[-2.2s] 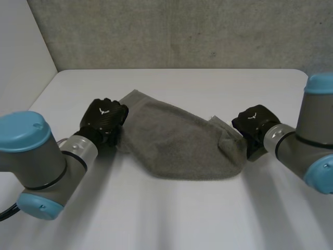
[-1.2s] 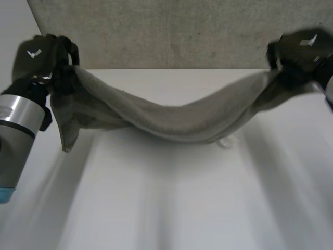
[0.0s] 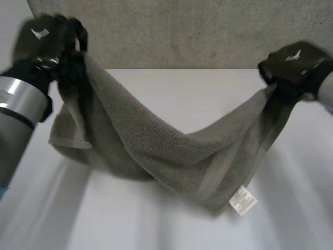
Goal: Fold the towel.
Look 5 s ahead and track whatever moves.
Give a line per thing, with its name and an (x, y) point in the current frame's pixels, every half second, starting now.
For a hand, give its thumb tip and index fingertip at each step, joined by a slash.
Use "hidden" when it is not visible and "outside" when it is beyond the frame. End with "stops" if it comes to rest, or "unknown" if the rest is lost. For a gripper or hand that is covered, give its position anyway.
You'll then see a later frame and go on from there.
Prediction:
gray towel: (168, 143) (163, 156) (160, 155) (160, 154) (159, 152) (156, 141) (169, 75) (174, 84) (179, 126) (183, 134) (183, 134)
left robot hand: (79, 78)/(83, 53) (99, 99)/(103, 81) (109, 107)/(112, 92) (109, 108)/(112, 93) (109, 107)/(112, 92) (105, 101)/(110, 85) (90, 47)/(98, 34) (96, 90)/(104, 78) (108, 155)/(120, 137) (111, 161)/(125, 141) (111, 159)/(124, 140)
right robot hand: (285, 99)/(271, 84) (248, 158)/(229, 140) (217, 211)/(193, 186) (215, 213)/(192, 190) (218, 191)/(200, 173) (248, 119)/(234, 101) (271, 46)/(260, 35) (274, 79)/(265, 65) (294, 126)/(285, 111) (294, 139)/(285, 123) (275, 160)/(263, 141)

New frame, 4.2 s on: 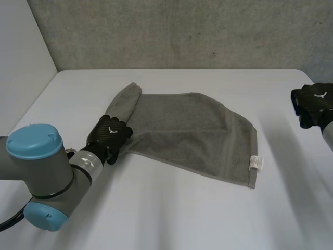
left robot hand: (111, 162)/(125, 142) (111, 160)/(125, 140) (111, 159)/(124, 139) (111, 157)/(124, 138) (111, 157)/(124, 138) (113, 159)/(128, 136) (114, 163)/(132, 135) (109, 173)/(129, 144) (105, 175)/(124, 149) (105, 171)/(119, 149) (103, 162)/(115, 143)
right robot hand: (305, 126)/(298, 112) (286, 147)/(276, 130) (267, 168)/(255, 148) (248, 189)/(233, 166) (250, 180)/(238, 159) (267, 159)/(258, 142) (285, 141)/(279, 126) (291, 141)/(285, 126) (293, 142)/(287, 127) (290, 144)/(283, 128) (290, 141)/(283, 125)

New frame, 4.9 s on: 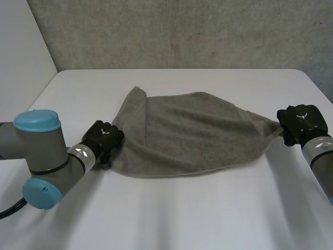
gray towel: (186, 135) (188, 136) (189, 136) (189, 136) (184, 133) (178, 130) (180, 145) (178, 134) stops
left robot hand: (106, 166)/(118, 147) (94, 144)/(104, 126) (81, 122)/(90, 106) (70, 107)/(78, 92) (63, 124)/(72, 108) (56, 140)/(65, 124) (82, 139)/(89, 128) (91, 121)/(96, 108) (89, 124)/(94, 82) (93, 151)/(106, 103) (95, 150)/(107, 100)
right robot hand: (289, 144)/(283, 128) (294, 129)/(285, 113) (299, 114)/(287, 99) (303, 105)/(290, 90) (307, 122)/(294, 107) (310, 139)/(298, 123) (275, 137)/(263, 124) (262, 114)/(255, 100) (271, 121)/(260, 86) (276, 156)/(264, 129) (276, 151)/(267, 137)

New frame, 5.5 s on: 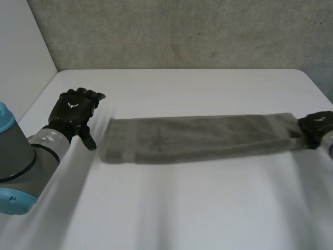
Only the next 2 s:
gray towel: (203, 137) (214, 136) (199, 141) (183, 143) (166, 142)
left robot hand: (93, 148)/(104, 97) (95, 135)/(105, 81) (106, 140)/(117, 86) (114, 142)/(125, 89) (109, 136)/(117, 82)
right robot hand: (311, 147)/(303, 133) (250, 90)/(240, 74) (245, 136)/(231, 112) (230, 173)/(211, 142) (173, 171)/(150, 147)

